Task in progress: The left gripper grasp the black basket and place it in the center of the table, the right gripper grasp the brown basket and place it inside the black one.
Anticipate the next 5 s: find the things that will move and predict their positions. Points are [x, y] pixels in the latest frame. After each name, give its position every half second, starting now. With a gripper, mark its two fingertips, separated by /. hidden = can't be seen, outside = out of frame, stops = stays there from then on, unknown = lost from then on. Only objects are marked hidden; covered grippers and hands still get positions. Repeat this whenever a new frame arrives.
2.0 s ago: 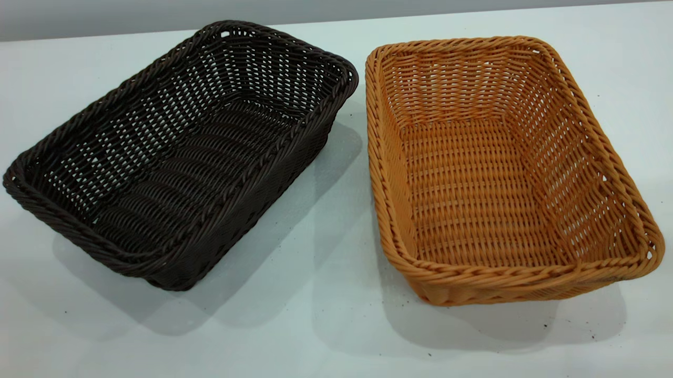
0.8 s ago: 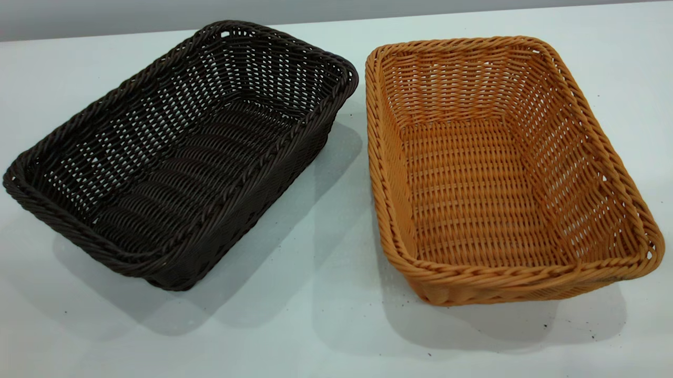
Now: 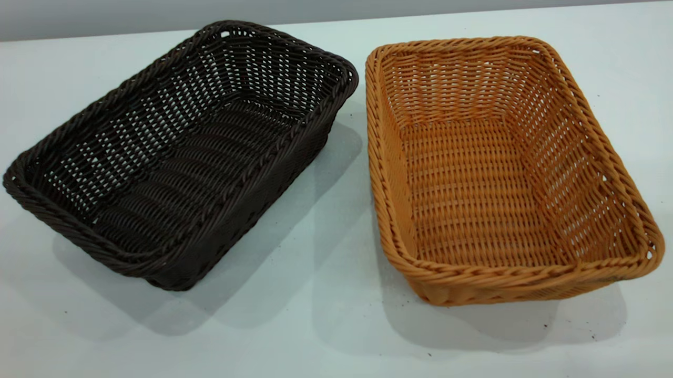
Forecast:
right gripper: outside outside outside outside outside outside outside outside [591, 181]/[672, 268] [538, 215]/[619, 300] [517, 242]/[590, 319]

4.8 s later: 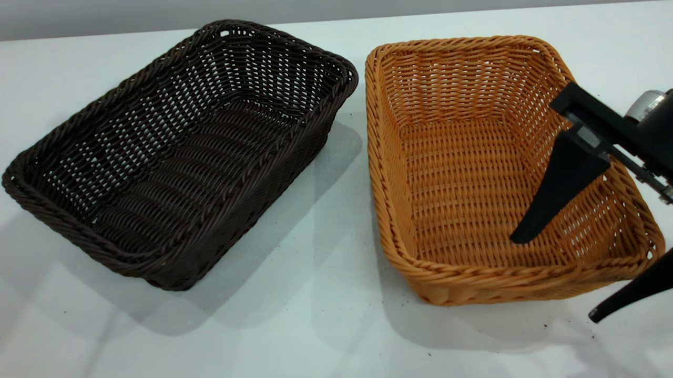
black wicker basket: [185, 153] [185, 153] [185, 153] [155, 163] [115, 181] [108, 184] stops
brown wicker basket: [498, 171] [498, 171] [489, 158] [464, 144] [431, 118] [399, 52] [427, 21] [492, 11] [540, 2] [551, 0] hidden
left gripper: outside outside outside outside outside outside outside outside outside [225, 81]/[169, 65] [218, 130]/[165, 109]
right gripper: [517, 238]/[593, 317] [516, 247]/[586, 320] [515, 237]/[569, 295] [531, 216]/[556, 249] [539, 160]/[564, 174] [520, 56]/[550, 61] outside outside outside outside outside

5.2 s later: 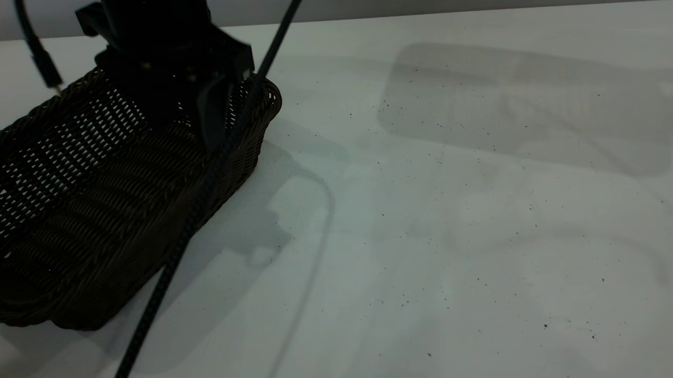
black wicker basket: [108, 184] [108, 184] [144, 182] [207, 180] [270, 177] [289, 180] [295, 184] stops
left gripper: [213, 148]/[163, 125] [215, 182]/[173, 161] [234, 211]/[204, 192] [267, 236]/[250, 217] [299, 261]/[296, 242] [313, 274]/[312, 253] [320, 283]/[319, 259] [329, 287]/[326, 244] [346, 226]/[333, 182] [297, 35]/[276, 23] outside

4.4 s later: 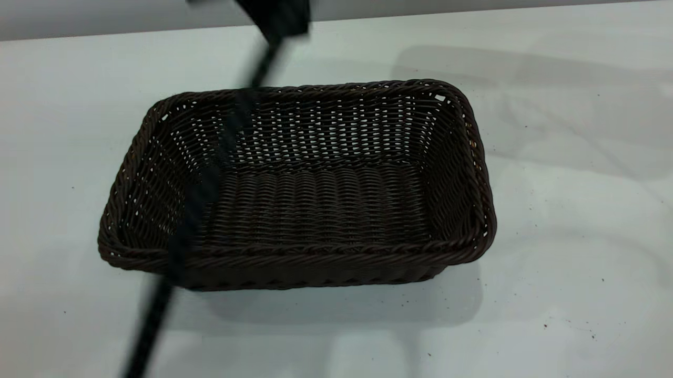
brown wicker basket: hidden hidden [345, 8] [324, 70] [315, 108] [299, 129] [293, 134] [301, 140] stops
right gripper: outside outside outside outside [487, 44]/[523, 38] [467, 70]/[501, 63] [452, 77]/[494, 80] [446, 73]/[502, 92] [456, 40]/[529, 60] outside outside

